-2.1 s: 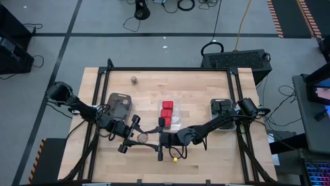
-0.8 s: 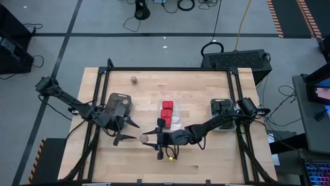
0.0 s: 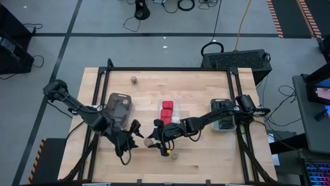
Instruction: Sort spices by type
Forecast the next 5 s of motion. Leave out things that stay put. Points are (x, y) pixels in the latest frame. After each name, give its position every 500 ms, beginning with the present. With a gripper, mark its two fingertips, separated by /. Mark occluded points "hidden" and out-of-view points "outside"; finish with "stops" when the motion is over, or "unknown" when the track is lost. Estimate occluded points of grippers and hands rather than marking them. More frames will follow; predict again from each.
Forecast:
glass jar of yellow spice: (148, 142) (149, 146) (148, 148) (148, 149) (148, 150) (148, 150) (148, 150) (148, 149) (146, 147) (143, 145) (140, 152)
robot's left gripper: (144, 138)/(138, 146) (148, 141)/(141, 150) (151, 147)/(144, 154) (151, 148)/(144, 155) (153, 148)/(146, 155) (154, 148)/(146, 155) (153, 148)/(147, 153) (152, 148)/(147, 153) (151, 146)/(146, 151) (143, 137)/(139, 143) (134, 140)/(132, 144)
robot's right gripper: (147, 145)/(146, 139) (148, 149)/(147, 143) (148, 151)/(147, 145) (148, 152)/(147, 147) (148, 152)/(147, 147) (149, 153)/(147, 147) (149, 152)/(147, 147) (149, 152)/(147, 146) (150, 152)/(148, 142) (148, 144)/(147, 133) (150, 143)/(149, 133)

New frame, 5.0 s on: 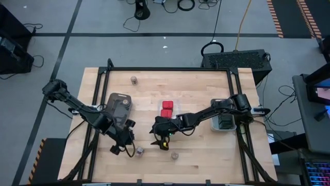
glass jar of yellow spice: (140, 152) (144, 153) (148, 155) (148, 156) (147, 155) (148, 155) (148, 146) (147, 138) (148, 131) (148, 129) (148, 127)
glass spice jar with metal lid: (175, 156) (175, 156) hidden hidden hidden hidden hidden hidden (182, 147) stops
robot's left gripper: (134, 140)/(132, 144) (137, 149)/(134, 153) (137, 148)/(134, 152) (137, 148)/(134, 152) (138, 147)/(135, 152) (138, 147)/(135, 152) (138, 146)/(135, 150) (132, 138)/(130, 143) (140, 134)/(138, 138) (144, 130)/(141, 136) (144, 128)/(141, 136)
robot's right gripper: (150, 143)/(149, 133) (152, 148)/(150, 137) (155, 157)/(149, 148) (153, 160)/(147, 151) (150, 158)/(145, 149) (150, 156)/(146, 150) (149, 154)/(147, 149) (147, 144)/(145, 138) (150, 132)/(149, 125) stops

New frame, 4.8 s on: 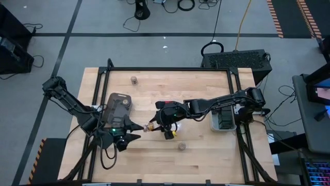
glass jar of yellow spice: (148, 127) (147, 127) (145, 124) (144, 123) (144, 123) (144, 123) (143, 122) (141, 121) (141, 120) hidden hidden
robot's left gripper: (144, 129)/(141, 137) (145, 123)/(143, 131) (145, 119)/(144, 128) (145, 118)/(144, 127) (145, 120)/(144, 128) (145, 121)/(145, 127) (145, 121)/(145, 127) (145, 121)/(144, 127) (136, 110)/(135, 118) (122, 99)/(123, 106) (117, 95)/(119, 101)
robot's right gripper: (151, 130)/(150, 123) (149, 128)/(148, 122) (147, 126)/(146, 120) (146, 126)/(146, 119) (146, 126)/(146, 119) (146, 126)/(146, 119) (146, 126)/(146, 119) (150, 125)/(148, 113) (156, 124)/(156, 112) stops

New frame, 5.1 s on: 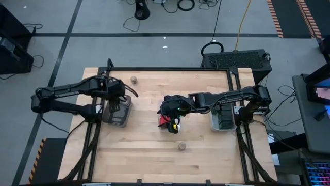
robot's left gripper: (117, 95)/(119, 101) (117, 96)/(118, 103) (119, 97)/(119, 103) (120, 99)/(120, 105) (120, 99)/(120, 106) (119, 98)/(118, 106) (121, 95)/(122, 103) (140, 107)/(135, 116) (154, 128)/(149, 138) (172, 139)/(170, 149) (184, 141)/(182, 151)
robot's right gripper: (158, 125)/(157, 114) (158, 125)/(158, 114) (159, 126)/(158, 114) (159, 126)/(158, 115) (159, 127)/(158, 115) (158, 126)/(157, 115) (160, 126)/(159, 115) (172, 144)/(173, 132) (187, 150)/(190, 138) (190, 151)/(193, 139) (191, 152)/(194, 139)

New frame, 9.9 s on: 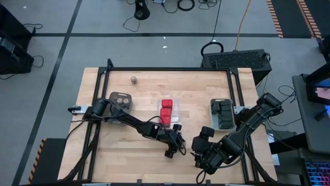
glass spice jar with metal lid: (181, 145) (178, 146) (174, 142) hidden hidden hidden hidden hidden hidden (127, 110) (127, 110)
robot's left gripper: (185, 142)/(183, 148) (183, 144)/(181, 150) (167, 121)/(166, 128) (128, 94)/(131, 99) (121, 96)/(125, 100) (123, 101)/(127, 105) (124, 103)/(128, 107) (125, 104)/(129, 108) (124, 105)/(129, 111) (126, 102)/(131, 109) (125, 84)/(131, 91)

